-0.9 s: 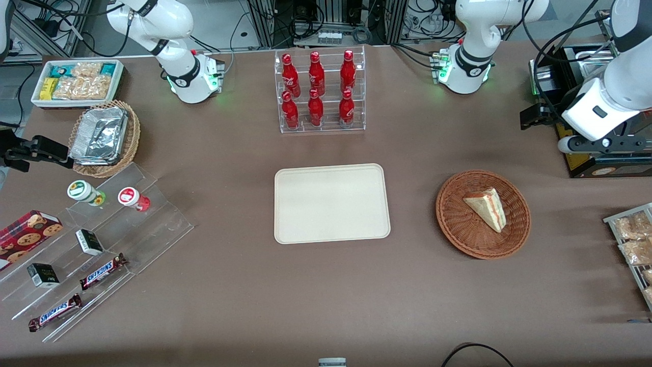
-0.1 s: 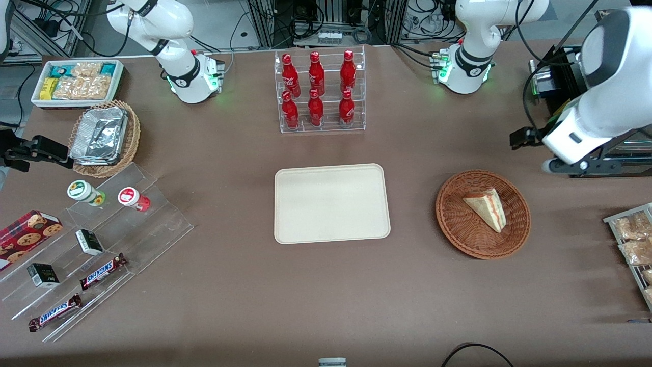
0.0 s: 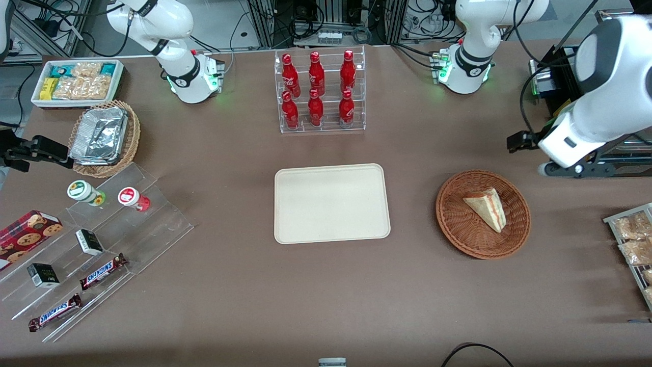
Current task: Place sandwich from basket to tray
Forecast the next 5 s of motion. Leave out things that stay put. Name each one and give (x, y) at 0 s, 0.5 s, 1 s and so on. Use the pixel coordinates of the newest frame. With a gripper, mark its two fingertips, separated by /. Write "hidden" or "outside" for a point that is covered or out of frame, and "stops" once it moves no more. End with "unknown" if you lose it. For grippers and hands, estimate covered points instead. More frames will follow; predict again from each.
triangular sandwich: (487, 208) (487, 208) (487, 208) (487, 208) (487, 208) (487, 208) (480, 205) (454, 204) (412, 202) (367, 201) (346, 203)
gripper: (512, 149)/(549, 150) (499, 171)/(531, 169) (492, 190)/(518, 176) (487, 203)/(508, 186) (480, 211)/(500, 193) (479, 207)/(492, 194) (482, 198)/(488, 193) (456, 192)/(461, 190) (409, 186)/(413, 185) (363, 188)/(368, 188) (336, 191)/(341, 191)

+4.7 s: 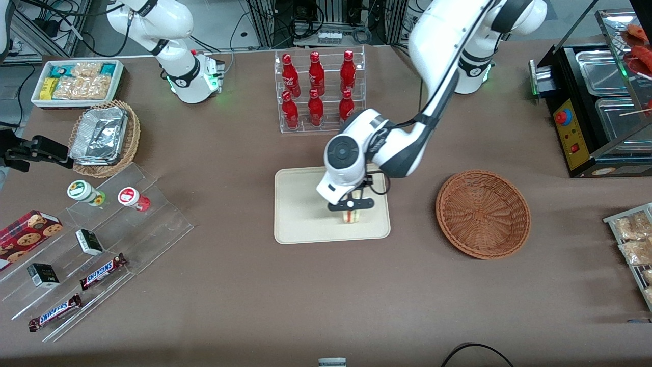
triangular sandwich: (350, 202) (343, 203) (336, 204) stops
gripper: (349, 189)/(354, 188) (333, 192)/(338, 192) (332, 194)/(336, 193) (320, 195)/(340, 191) (316, 185)/(345, 179) (335, 188)/(366, 185) (393, 193)/(427, 193) (435, 191)/(470, 193) (466, 185)/(502, 185) (488, 169)/(525, 169) (525, 133)/(564, 133)

